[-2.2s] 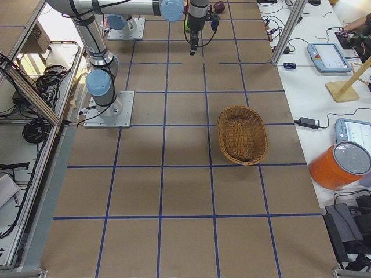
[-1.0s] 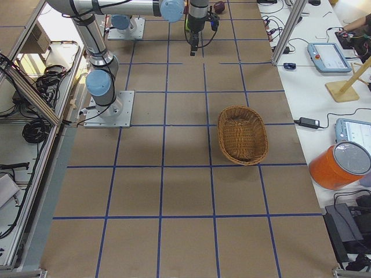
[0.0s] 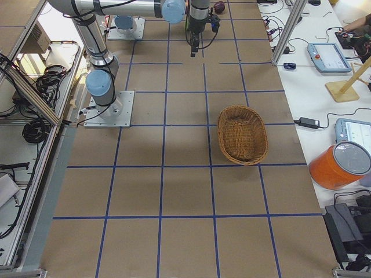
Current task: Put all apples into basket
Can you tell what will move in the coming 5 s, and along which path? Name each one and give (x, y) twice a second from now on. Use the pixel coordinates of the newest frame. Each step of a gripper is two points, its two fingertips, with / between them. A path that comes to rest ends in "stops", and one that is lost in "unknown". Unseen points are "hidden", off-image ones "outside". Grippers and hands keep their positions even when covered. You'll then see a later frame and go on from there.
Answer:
green apple: hidden hidden (201, 41) (202, 48) (204, 56) (204, 58) (204, 58) (204, 58) (204, 59) (212, 67) (224, 79)
red apple: (185, 8) (185, 8) (185, 8) hidden hidden hidden hidden (185, 8) (185, 8) (189, 12) (196, 17)
right gripper: (193, 57)/(195, 52) (193, 57)/(195, 52) (193, 57)/(195, 52) (197, 61)/(199, 55) (200, 64)/(202, 59) (202, 63)/(204, 57) (204, 59)/(205, 54) (206, 59)/(205, 53) (207, 63)/(206, 57) (215, 73)/(213, 66) (228, 85)/(225, 78)
left gripper: (193, 28)/(192, 23) (199, 36)/(196, 31) (204, 44)/(201, 38) (204, 40)/(202, 34) (205, 36)/(204, 30) outside outside outside (184, 11)/(186, 6) (188, 15)/(190, 10) (196, 20)/(196, 15)

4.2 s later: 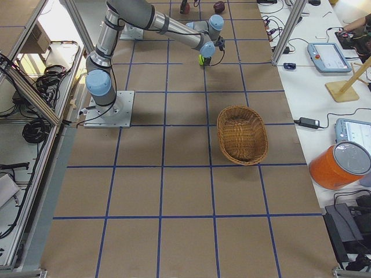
green apple: (204, 59) (216, 71) (229, 84) (240, 97) (241, 116) (243, 135) (245, 150) stops
red apple: (185, 8) (192, 13) (198, 19) (204, 25) (204, 37) (204, 49) (204, 58) stops
right gripper: (207, 65)/(205, 58) (220, 77)/(217, 70) (233, 89)/(229, 82) (244, 101)/(240, 94) (248, 113)/(243, 104) (251, 124)/(245, 114) (250, 122)/(244, 112) (233, 79)/(233, 72) (220, 60)/(223, 54) (211, 62)/(215, 55) (202, 64)/(207, 57)
left gripper: (183, 12)/(186, 7) (191, 17)/(192, 12) (198, 22)/(199, 17) (205, 27)/(204, 21) (208, 33)/(205, 26) (211, 38)/(206, 31) (213, 42)/(206, 35) outside outside outside (221, 9)/(217, 5)

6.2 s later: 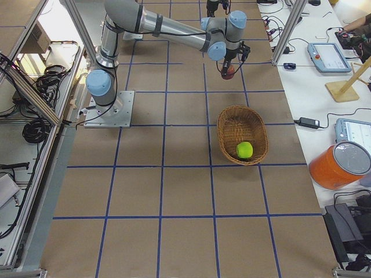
red apple: (228, 72) (234, 106) (238, 128) (238, 134) (238, 137) stops
dark purple apple: hidden (199, 50) (198, 59) (198, 59) (198, 59) (198, 59) (198, 59) (198, 59) (200, 59) (203, 59) (214, 74)
right gripper: (224, 76)/(231, 71) (234, 110)/(235, 103) (238, 132)/(238, 124) (238, 134)/(239, 124) (231, 121)/(232, 110) (218, 95)/(220, 86) (205, 69)/(207, 62) (198, 62)/(202, 56) (199, 63)/(201, 57) (205, 63)/(203, 57) (217, 79)/(214, 72)
left gripper: (212, 21)/(210, 16) (202, 50)/(201, 44) (202, 60)/(201, 54) (201, 37)/(199, 30) outside outside outside outside outside outside outside

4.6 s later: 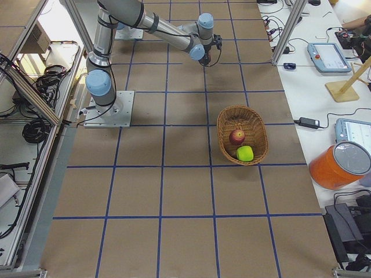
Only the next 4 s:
dark purple apple: (204, 59) (217, 78) (230, 96) (238, 109) (244, 119) (250, 129) (252, 131) stops
right gripper: (206, 63)/(203, 57) (219, 83)/(217, 76) (233, 102)/(230, 94) (231, 103)/(230, 95) (223, 96)/(224, 89) (215, 89)/(218, 82) (206, 77)/(209, 71) (198, 65)/(200, 59) (189, 53)/(191, 48)

